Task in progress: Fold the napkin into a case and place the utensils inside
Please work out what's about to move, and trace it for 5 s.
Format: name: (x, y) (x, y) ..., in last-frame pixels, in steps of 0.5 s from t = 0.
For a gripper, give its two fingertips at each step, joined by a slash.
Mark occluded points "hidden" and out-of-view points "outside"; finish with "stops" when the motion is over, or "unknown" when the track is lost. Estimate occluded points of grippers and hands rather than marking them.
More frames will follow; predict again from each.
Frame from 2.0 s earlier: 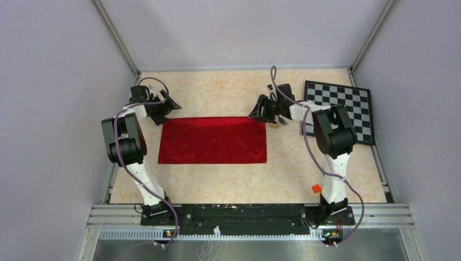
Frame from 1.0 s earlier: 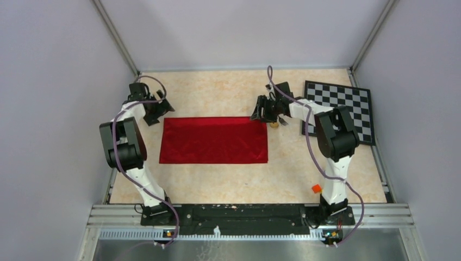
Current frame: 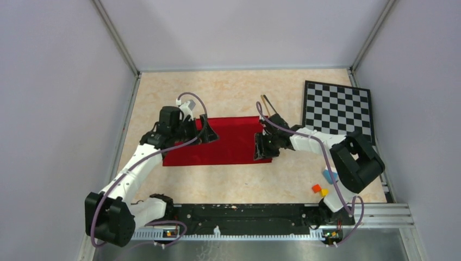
red cloth napkin: (217, 141) (219, 142) (219, 142) (219, 142) (218, 142) (218, 144) (234, 146) (233, 148) (229, 149) (225, 150) (223, 150)
robot's left gripper: (203, 140)/(218, 137) (204, 140)/(218, 138) (201, 140)/(216, 140) (200, 140)/(216, 140) (197, 137)/(213, 138) (196, 138)/(212, 137) (199, 140)/(214, 138) (197, 140)/(213, 138) (186, 137)/(203, 134) (181, 135)/(199, 133) (179, 136)/(197, 133)
robot's right gripper: (255, 158)/(263, 158) (254, 133)/(270, 132) (266, 143)/(277, 143) (266, 143)/(275, 142) (266, 142)/(267, 142) (264, 142)/(264, 142) (289, 141)/(289, 141) (273, 134)/(274, 134) (227, 145)/(227, 145) (213, 150)/(213, 150) (208, 150)/(208, 150)

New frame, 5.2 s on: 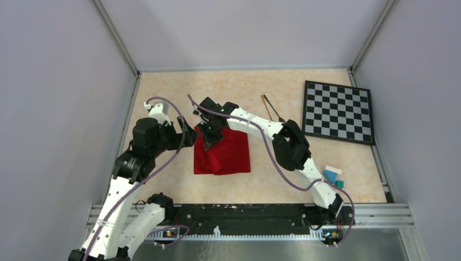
red cloth napkin: (222, 150) (220, 150) (219, 150) (222, 145) (225, 138) (225, 139) (228, 147) (230, 150) stops
robot's left gripper: (178, 135)/(197, 133) (178, 135)/(197, 132) (178, 135)/(197, 132) (191, 142)/(208, 137) (193, 132)/(209, 125) (197, 125)/(213, 120) (200, 157)/(214, 150) (197, 161)/(206, 156) (200, 167)/(207, 163) (203, 169)/(208, 167) (203, 168)/(205, 168)
robot's right gripper: (206, 150)/(206, 150) (203, 151)/(203, 151) (206, 153)/(215, 153) (234, 168)/(237, 168) (241, 128)/(249, 126) (237, 155)/(246, 154) (245, 159)/(253, 158) (252, 164)/(261, 165) (252, 166)/(259, 168) (253, 169)/(257, 171) (253, 171)/(256, 172)

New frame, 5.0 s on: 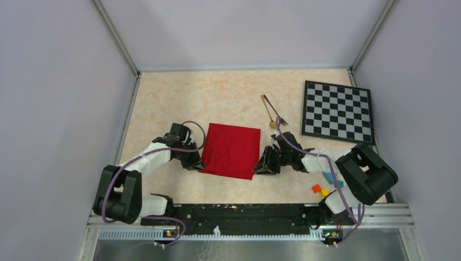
robot's left gripper: (203, 168)/(204, 168) (203, 168)/(204, 168) (203, 167)/(203, 167) (200, 168)/(200, 168) (197, 166)/(197, 166) (196, 169)/(196, 169) (197, 172)/(197, 172) (198, 173)/(198, 173) (194, 173)/(199, 170) (201, 175)/(201, 175) (201, 177)/(201, 177)
robot's right gripper: (253, 171)/(256, 172) (251, 170)/(253, 171) (252, 170)/(253, 170) (248, 174)/(248, 174) (247, 174)/(247, 174) (246, 175)/(246, 175) (246, 176)/(247, 177) (249, 178)/(249, 178) (253, 179)/(259, 180) (243, 175)/(247, 176) (207, 145)/(209, 146)

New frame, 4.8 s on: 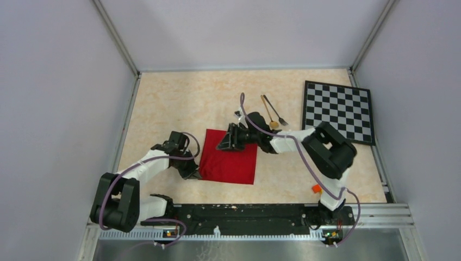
robot's left gripper: (201, 177)/(201, 177) (202, 177)/(202, 177) (202, 177)/(202, 177) (204, 163)/(208, 160) (205, 167)/(206, 167) (212, 175)/(213, 174) (213, 179)/(219, 175) (205, 173)/(216, 168) (204, 173)/(215, 169) (205, 174)/(214, 170) (206, 180)/(210, 178)
robot's right gripper: (217, 149)/(221, 150) (200, 148)/(201, 149) (202, 128)/(204, 130) (215, 126)/(221, 127) (239, 158)/(243, 158) (246, 146)/(254, 146) (264, 169)/(271, 171) (260, 169)/(264, 171) (260, 172)/(261, 173) (261, 173)/(262, 173) (246, 164)/(246, 164)

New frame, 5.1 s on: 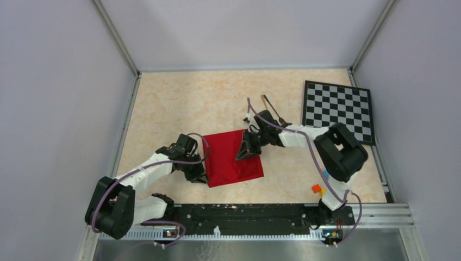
robot's left gripper: (206, 181)/(208, 181) (207, 184)/(207, 184) (208, 184)/(208, 184) (208, 185)/(208, 184) (207, 184)/(209, 183) (203, 176)/(210, 172) (215, 141)/(218, 140) (206, 141)/(208, 140) (205, 141)/(207, 141) (205, 141)/(206, 141) (200, 144)/(210, 140)
robot's right gripper: (236, 159)/(236, 159) (210, 145)/(210, 145) (206, 144)/(206, 144) (204, 143)/(204, 143) (202, 141)/(204, 141) (213, 135)/(218, 136) (235, 133)/(237, 134) (235, 137)/(236, 138) (234, 134)/(236, 135) (235, 134)/(239, 135) (236, 156)/(241, 155)

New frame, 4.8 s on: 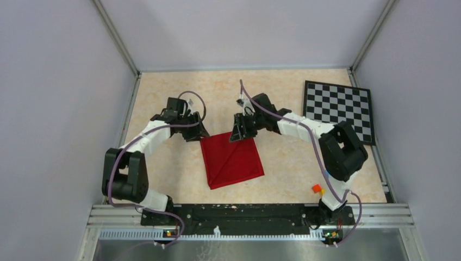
red cloth napkin: (232, 158) (237, 156) (242, 154) stops
robot's left gripper: (201, 139)/(209, 136) (199, 151)/(211, 146) (205, 157)/(212, 151) (209, 157)/(215, 151) (211, 154)/(214, 151) (212, 152)/(212, 152) (212, 151)/(212, 151) (212, 151)/(212, 151) (209, 152)/(212, 149) (206, 162)/(217, 152) (211, 160)/(218, 151)
robot's right gripper: (231, 140)/(236, 140) (246, 163)/(251, 163) (249, 155)/(256, 154) (225, 174)/(231, 169) (228, 181)/(231, 178) (231, 180)/(234, 175) (222, 184)/(228, 175) (227, 185)/(232, 177) (231, 178)/(231, 178) stops

